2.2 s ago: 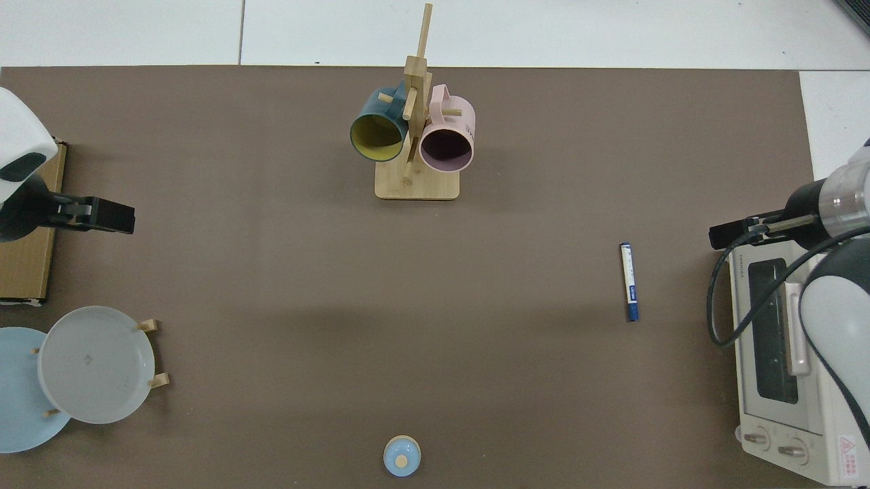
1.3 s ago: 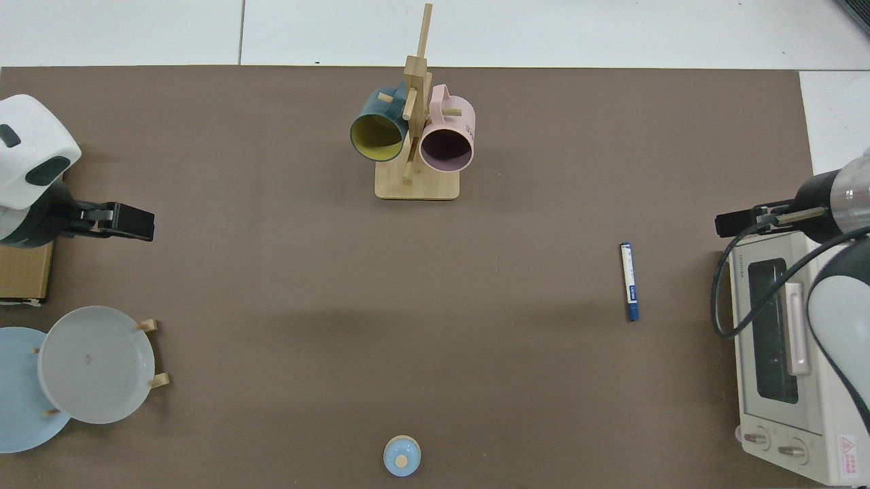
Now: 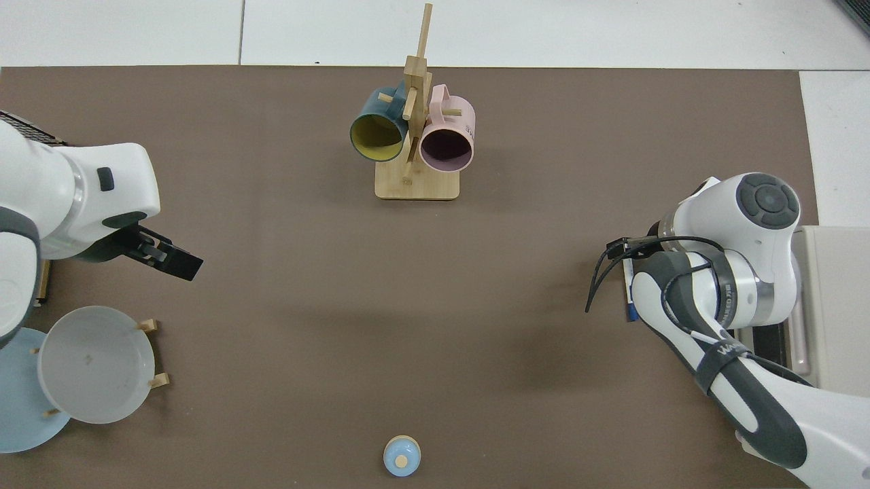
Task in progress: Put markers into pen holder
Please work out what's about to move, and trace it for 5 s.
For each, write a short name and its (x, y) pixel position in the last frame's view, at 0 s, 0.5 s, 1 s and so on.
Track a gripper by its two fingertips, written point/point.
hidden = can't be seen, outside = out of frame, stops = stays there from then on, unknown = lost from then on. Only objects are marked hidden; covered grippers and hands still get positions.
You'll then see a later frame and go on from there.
blue and white marker: (629, 281) hidden hidden (629, 276) (600, 262) (528, 258) (456, 266) (432, 278) (424, 281) (423, 278) (389, 273)
robot's left gripper: (183, 264)/(123, 234) (209, 277)/(160, 232) (210, 280)/(169, 229) (219, 276)/(180, 224) (245, 279)/(219, 218) (275, 283)/(263, 217) (338, 293)/(334, 225) (380, 306)/(376, 234) (392, 299)/(389, 247) (391, 285)/(391, 276) (381, 287)/(380, 279)
robot's right gripper: (656, 255)/(609, 257) (649, 263)/(602, 261) (634, 265)/(611, 264) (629, 263)/(620, 262) (620, 242)/(612, 235) (557, 246)/(553, 235) (476, 266)/(474, 253) (447, 284)/(445, 270) (442, 286)/(441, 273) (441, 284)/(439, 270) (505, 317)/(475, 252)

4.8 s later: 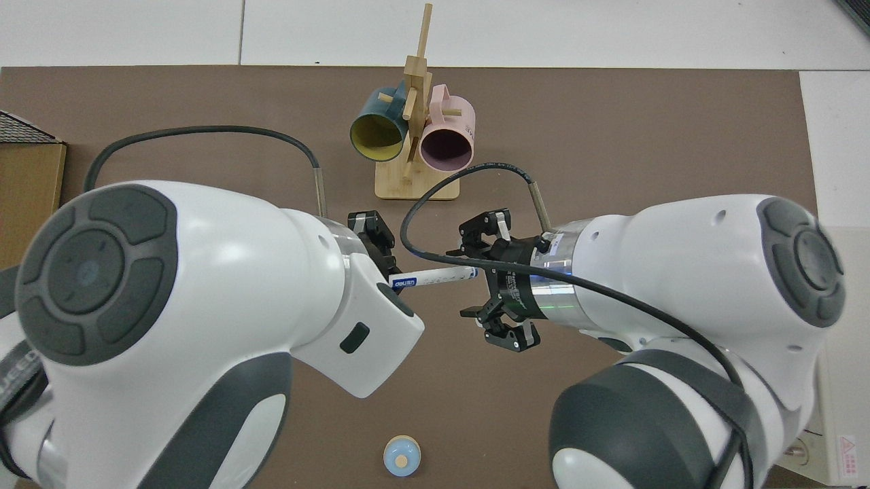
blue and white marker: (423, 277) (348, 267) (174, 241) (33, 222) hidden hidden hidden hidden hidden hidden hidden
robot's left gripper: (389, 282)/(389, 274) (321, 278)/(320, 270) (139, 250)/(136, 243) outside outside outside outside outside outside outside (107, 240)/(70, 190)
robot's right gripper: (455, 307)/(445, 259) (574, 303)/(526, 253) (703, 252)/(638, 238) (766, 244)/(693, 244) (779, 249)/(709, 243) stops

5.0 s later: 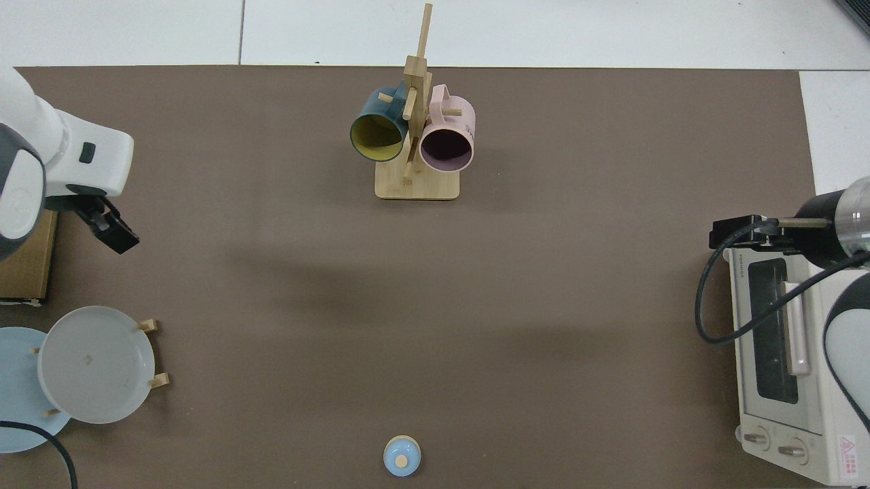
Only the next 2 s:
robot's left gripper: (115, 239)/(76, 190) (185, 235)/(126, 203) (158, 217)/(91, 205) (123, 238)/(49, 229) (132, 236)/(59, 227)

